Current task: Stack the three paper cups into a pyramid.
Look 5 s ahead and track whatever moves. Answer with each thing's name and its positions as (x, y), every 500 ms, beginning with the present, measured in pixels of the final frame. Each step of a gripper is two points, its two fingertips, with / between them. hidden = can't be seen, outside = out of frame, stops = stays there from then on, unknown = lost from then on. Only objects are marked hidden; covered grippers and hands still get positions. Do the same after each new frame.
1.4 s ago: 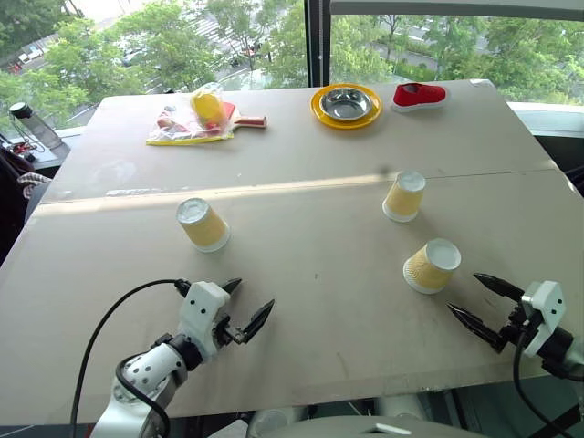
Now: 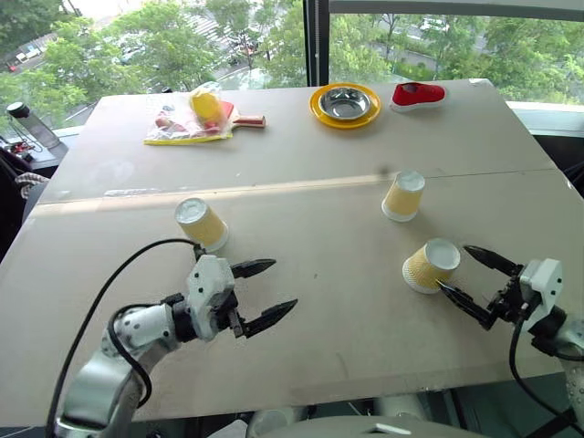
yellow paper cup: (431, 266) (398, 247) (358, 223) (318, 199) (316, 202) (316, 203) (317, 203) (316, 203) (313, 203) (310, 204) (307, 204)
yellow paper cup: (403, 196) (403, 196) (403, 196) (403, 196) (400, 194) (399, 193) (398, 193) (397, 192) (368, 201) (353, 203) (345, 203)
yellow paper cup: (203, 225) (201, 226) (200, 226) (198, 226) (194, 227) (193, 227) (192, 227) (190, 228) (186, 230) stops
left gripper: (276, 261)/(298, 299) (278, 250)/(298, 294) (258, 241)/(281, 276) (237, 231)/(265, 259) (250, 223)/(278, 252) (266, 214)/(294, 244) (282, 204)/(309, 235) (285, 202)/(314, 234) (262, 219)/(291, 247) (253, 224)/(283, 251) (253, 224)/(282, 251)
right gripper: (435, 280)/(463, 246) (396, 252)/(421, 223) (354, 226)/(375, 202) (311, 201)/(328, 181) (328, 197)/(351, 178) (354, 189)/(382, 172) (379, 182)/(413, 166) (384, 180)/(410, 169) (355, 192)/(378, 178) (337, 198)/(363, 180) (325, 201)/(358, 181)

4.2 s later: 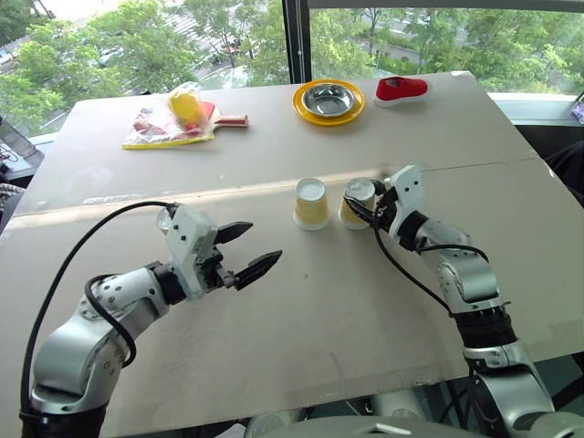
yellow paper cup: (311, 203) (309, 204) (307, 204) (313, 204) (323, 203) (321, 203) (321, 203) (325, 203) (320, 203) stops
yellow paper cup: (357, 203) (350, 203) (345, 203) (351, 203) (360, 203) (358, 203) (359, 203) (362, 203) (358, 203) stops
yellow paper cup: (184, 231) (183, 231) (183, 231) (191, 228) (204, 223) (201, 223) (201, 213) (229, 166) (324, 144) (340, 159) (338, 165)
left gripper: (254, 224)/(283, 251) (253, 224)/(282, 251) (252, 226)/(282, 252) (228, 234)/(266, 252) (155, 230)/(209, 226) (166, 214)/(212, 211) (175, 201)/(211, 197) (209, 150)/(240, 152) (311, 115)/(334, 136) (321, 133)/(342, 158) (297, 149)/(320, 178)
right gripper: (344, 196)/(366, 180) (332, 199)/(361, 180) (330, 207)/(363, 186) (364, 237)/(388, 211) (372, 262)/(390, 224) (372, 261)/(389, 220) (374, 259)/(392, 216) (388, 252)/(409, 209) (421, 241)/(454, 204) (433, 248)/(470, 216) (438, 258)/(473, 227)

